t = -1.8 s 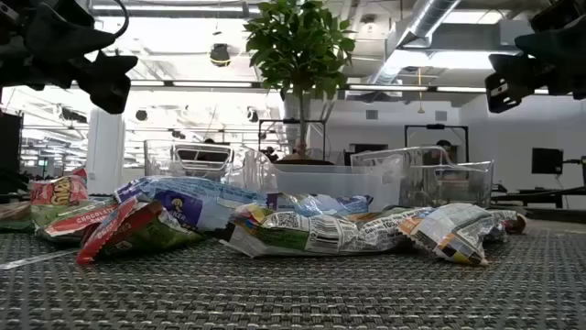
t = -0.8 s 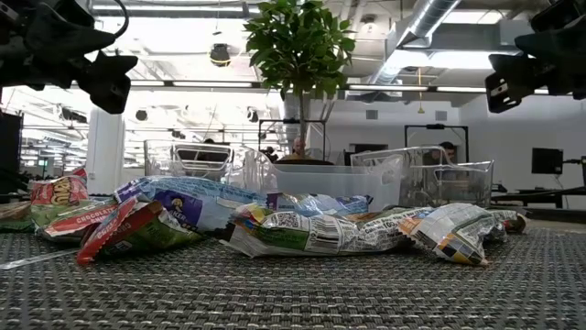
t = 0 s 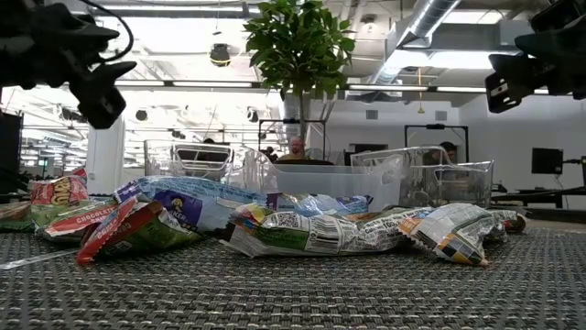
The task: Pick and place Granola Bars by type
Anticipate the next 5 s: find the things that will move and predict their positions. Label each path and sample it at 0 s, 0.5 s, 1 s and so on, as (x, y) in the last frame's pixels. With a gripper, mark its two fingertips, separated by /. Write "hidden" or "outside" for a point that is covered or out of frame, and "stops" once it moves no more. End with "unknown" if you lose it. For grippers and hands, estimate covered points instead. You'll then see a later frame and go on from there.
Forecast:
robot's left gripper: (134, 65)/(118, 39) (127, 60)/(112, 30) (154, 57)/(144, 36) (177, 67)/(179, 58) (101, 88)/(106, 85) (77, 130)/(86, 133) (84, 191)/(97, 195) (97, 204)/(111, 208) (99, 218)/(109, 226) (104, 224)/(106, 225) (134, 187)/(136, 186)

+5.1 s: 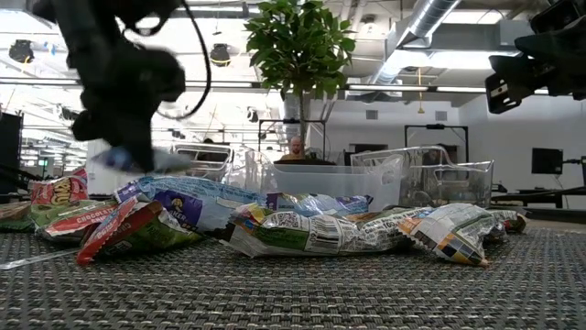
blue granola bar: (142, 161) (234, 48) (247, 44) (240, 66) (233, 89) (223, 101) (200, 115) (189, 127) (184, 156) hidden hidden
robot's left gripper: (150, 170)/(152, 169) (234, 41)/(236, 36) (252, 6)/(253, 0) (263, 57)/(264, 54) (243, 91)/(244, 89) (235, 102)/(237, 100) (202, 123)/(202, 124) (189, 127)/(189, 128) (183, 164)/(183, 164) (181, 167)/(181, 168) (181, 165)/(181, 169)

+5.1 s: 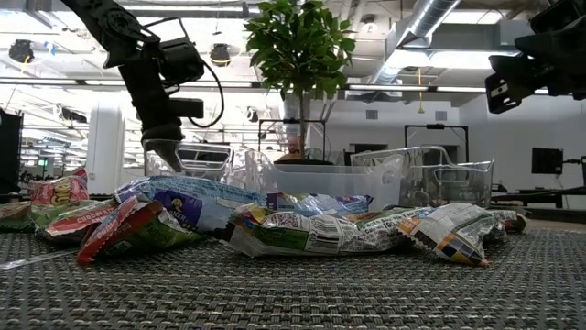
robot's left gripper: (181, 165)/(181, 169) (207, 141)/(209, 143) (258, 66)/(260, 57) (266, 46)/(267, 35) outside outside outside outside (226, 76)/(232, 59) (226, 96)/(235, 83) (224, 140)/(233, 132)

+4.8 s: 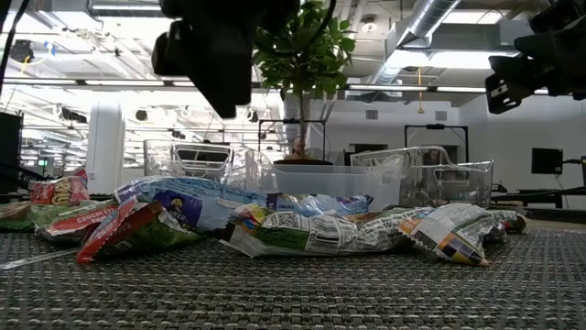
blue and purple granola bar: (190, 204) (190, 204) (190, 204) (190, 204) (190, 204) (191, 203) (201, 197) (264, 130) (319, 68) hidden hidden
blue and green granola bar: (320, 207) (320, 207) (320, 207) (320, 207) (320, 207) (320, 207) (323, 207) (337, 204) (348, 203) stops
white and green granola bar: (315, 233) (315, 233) (315, 233) (315, 233) (315, 233) (315, 233) (316, 233) (324, 237) (331, 240) stops
robot's left gripper: (226, 118)/(235, 107) (215, 164)/(227, 157) (220, 196)/(236, 194) (225, 199)/(237, 198) (206, 217)/(215, 218) (205, 218)/(213, 219) (213, 218)/(214, 218) (283, 168)/(285, 167) outside outside (341, 2)/outside

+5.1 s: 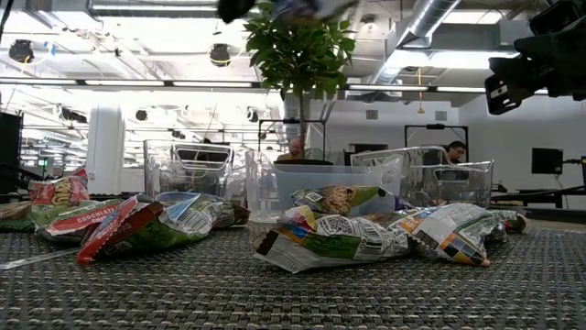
blue and purple granola bar: (309, 7) (220, 25) (193, 34) (178, 89) (185, 126) (192, 152) (194, 164) (194, 192) (194, 199) stops
robot's left gripper: (313, 15)/(315, 13) (220, 31)/(221, 31) (196, 41)/(197, 41) (178, 100)/(179, 100) (185, 131)/(185, 131) (193, 156)/(193, 156) (194, 171)/(194, 172) (193, 170)/(193, 173) (197, 143)/(199, 145) (225, 81)/(227, 75) outside

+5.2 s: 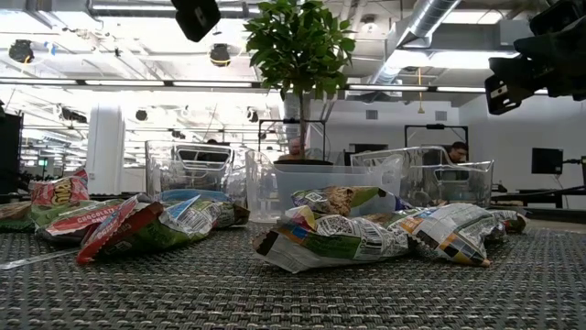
red Chewy granola bar: (59, 198) (59, 198) (59, 198) (59, 198) (59, 198) (59, 198) (59, 198) (57, 198) (55, 198) (63, 200) (84, 198)
red and green chocolate chip granola bar: (81, 223) (81, 223) (81, 223) (81, 223) (81, 223) (81, 223) (81, 223) (81, 223) (82, 224) (75, 226) (57, 232)
green granola bar: (13, 216) (13, 216) (13, 216) (13, 216) (13, 216) (13, 216) (13, 216) (12, 216) (11, 216) (14, 206) (21, 181)
robot's left gripper: outside (177, 4)/outside (108, 73)/(77, 50) (70, 119)/(33, 108) (90, 121)/(8, 108) (84, 172)/(0, 170) (21, 146)/outside outside outside outside outside

